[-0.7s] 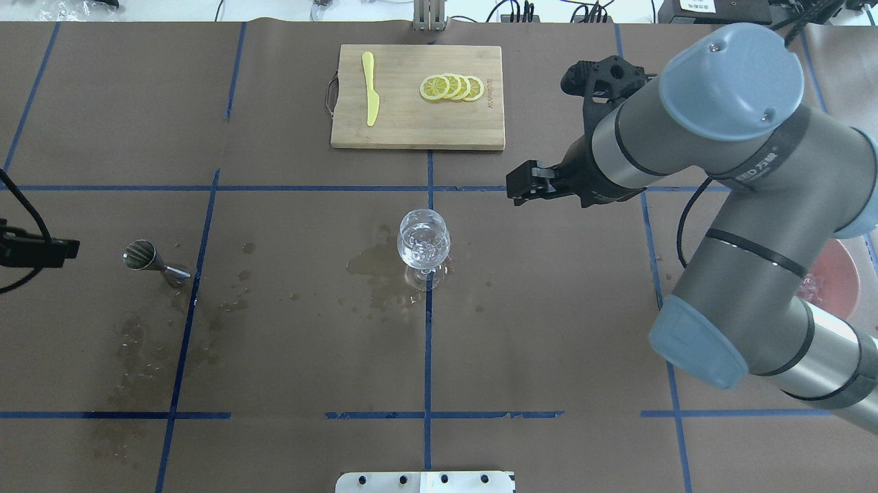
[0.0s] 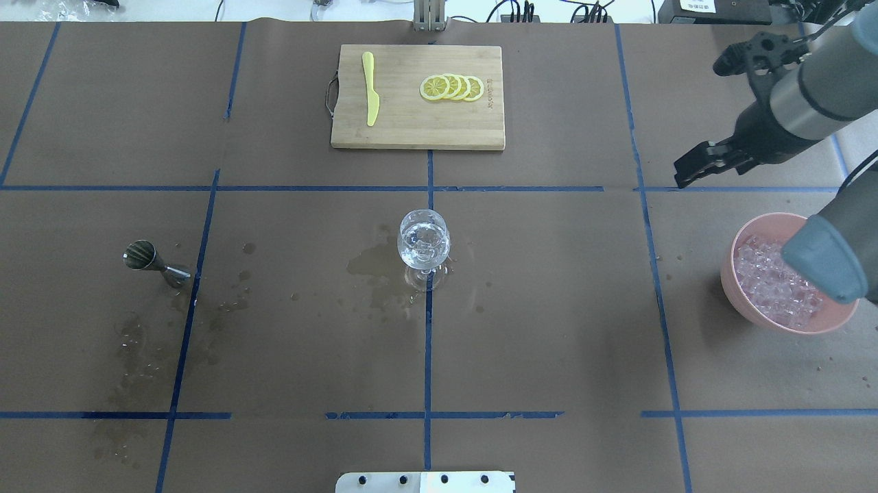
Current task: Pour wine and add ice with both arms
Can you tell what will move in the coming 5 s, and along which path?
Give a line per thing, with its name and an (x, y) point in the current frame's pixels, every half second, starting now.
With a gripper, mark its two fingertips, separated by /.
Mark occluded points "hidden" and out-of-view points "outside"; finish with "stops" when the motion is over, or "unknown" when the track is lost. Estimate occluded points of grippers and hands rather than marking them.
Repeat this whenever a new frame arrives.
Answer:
robot's left gripper: outside/(3, 139) outside outside outside outside outside stops
robot's right gripper: (671, 185)/(725, 173) (812, 176)/(858, 161) outside outside outside outside outside outside outside outside outside

